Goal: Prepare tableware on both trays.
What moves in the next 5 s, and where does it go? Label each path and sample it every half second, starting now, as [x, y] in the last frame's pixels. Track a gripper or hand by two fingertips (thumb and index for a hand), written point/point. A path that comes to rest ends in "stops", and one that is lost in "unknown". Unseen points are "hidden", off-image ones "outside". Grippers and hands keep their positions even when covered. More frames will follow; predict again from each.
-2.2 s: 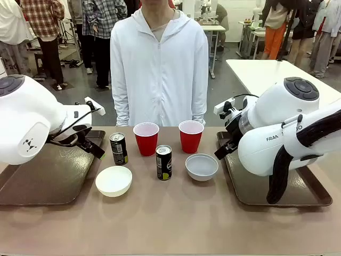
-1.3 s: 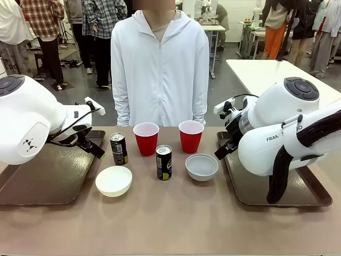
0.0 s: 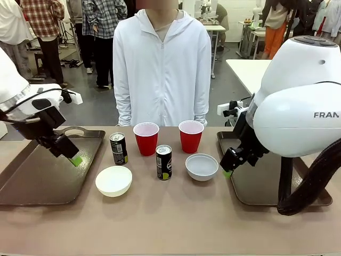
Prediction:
hand on the left: outside outside outside outside outside outside [138, 113]/[135, 119] [150, 85]/[151, 92] [157, 84]/[156, 93] [151, 118]/[137, 131] [153, 132]/[135, 142]
robot's left gripper: [79, 164]/[61, 155] [75, 161]/[59, 161] [26, 158]/[18, 168] outside outside outside outside outside stops
robot's right gripper: [250, 165]/[226, 175] [258, 163]/[237, 167] [303, 156]/[288, 153] outside outside outside outside outside stops

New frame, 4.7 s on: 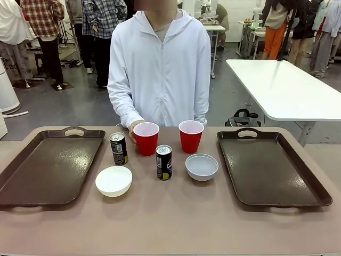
red plastic cup: [146, 139] [146, 138] [149, 74] [142, 62] [98, 91] [55, 124] [44, 135] stops
hand on the left: [151, 128]/[134, 140] [155, 134]/[136, 144] [162, 80]/[151, 90] [148, 72]/[152, 76] [110, 83]/[88, 99] [69, 123]/[50, 128] [64, 135]/[47, 132] outside outside outside outside
robot's right gripper: outside outside outside [299, 154]/[273, 139] [288, 156]/[261, 145] [283, 152]/[256, 141] [245, 146]/[219, 143] [231, 152]/[206, 151] [224, 159]/[200, 159] [218, 169]/[208, 170] [217, 168]/[208, 169]

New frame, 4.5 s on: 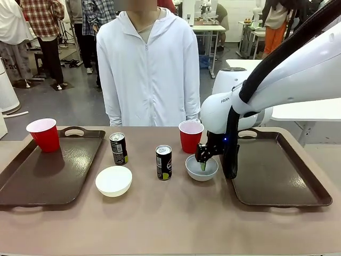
red plastic cup: [191, 137] [191, 137] [191, 137] [191, 137] [191, 137] [191, 137] [204, 130] [246, 131] [256, 137] stops
grey bowl: [202, 167] [207, 167] [213, 167] [218, 166] [260, 161] [290, 156] [281, 151] [269, 163] [282, 172] [275, 164] [266, 168]
hand on the right: outside outside outside outside [193, 121]/[205, 133] [187, 128]/[202, 136] [195, 127]/[214, 134] [232, 132]/[256, 134] [239, 138]/[270, 137] [241, 128]/[251, 130] outside
robot's right gripper: [218, 169]/[208, 170] [217, 168]/[208, 169] [215, 168]/[214, 168] [237, 164]/[235, 164] [274, 154]/[273, 154] [314, 159]/[313, 159] [296, 155]/[295, 155] [280, 166]/[279, 166] [307, 178]/[305, 177] [291, 167]/[289, 167] [282, 172]/[281, 172]

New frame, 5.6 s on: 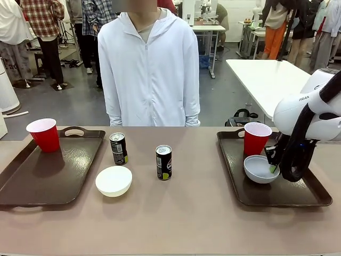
black soda can: [119, 149] [119, 149] [119, 149] [119, 149] [119, 149] [119, 149] [119, 149] [118, 149] [134, 120] [149, 91] [141, 89]
hand on the left: outside outside outside outside outside [118, 120]/[114, 126] [129, 147]/[116, 153] [130, 149]/[117, 156] [138, 118]/[137, 126] [146, 86]/[156, 96] [137, 82]/[147, 93]
robot's left gripper: outside outside outside outside outside outside outside [33, 148]/[14, 145] [66, 145]/[42, 141] [82, 160]/[60, 154] [97, 167]/[76, 160]
robot's right gripper: [283, 173]/[267, 170] [287, 171]/[264, 169] [302, 158]/[275, 155] [310, 154]/[281, 152] [310, 154]/[280, 152] [315, 150]/[288, 143] outside outside outside stops

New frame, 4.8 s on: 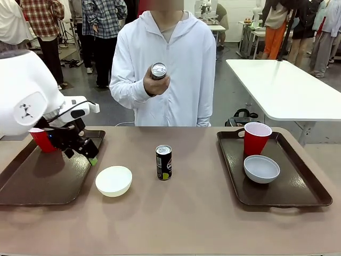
black soda can: [159, 74] [114, 111] [91, 129] [83, 135] [75, 140] stops
white bowl: [113, 181] [113, 181] [113, 181] [113, 181] [113, 181] [113, 181] [113, 181] [113, 181] [113, 181] [114, 180] [105, 178]
hand on the left: [151, 67]/[168, 78] [116, 104]/[116, 114] outside outside outside outside outside outside outside outside outside
hand on the right: outside outside outside outside outside outside outside outside outside [185, 115]/[184, 121] [180, 129]/[184, 137]
robot's left gripper: [93, 164]/[72, 157] [97, 169]/[77, 162] [46, 167]/[28, 157] [39, 166]/[22, 156] [54, 162]/[36, 150] [99, 168]/[80, 152] [108, 179]/[91, 165] [112, 176]/[99, 166] [110, 177]/[102, 171] [106, 173]/[106, 172] [99, 170]/[98, 170]

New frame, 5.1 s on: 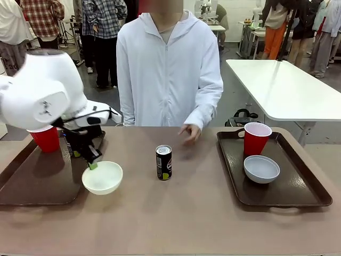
black soda can: [164, 162] [164, 162] [164, 122] [172, 91] [210, 112] [234, 136] [235, 138] stops
white bowl: [102, 178] [55, 161] [29, 157] [36, 163] [41, 170] [42, 173] stops
hand on the right: [178, 134]/[184, 143] [159, 162]/[163, 171] [157, 123]/[159, 131] [167, 91]/[166, 98] [202, 112]/[210, 116] outside outside outside outside outside outside
robot's left gripper: [93, 167]/[93, 167] [45, 153]/[45, 153] [15, 153]/[15, 153] [24, 159]/[24, 159] [29, 167]/[27, 166] [39, 169]/[18, 164] [34, 158]/[15, 153] [22, 152]/outside [19, 152]/outside [19, 152]/outside [14, 135]/outside

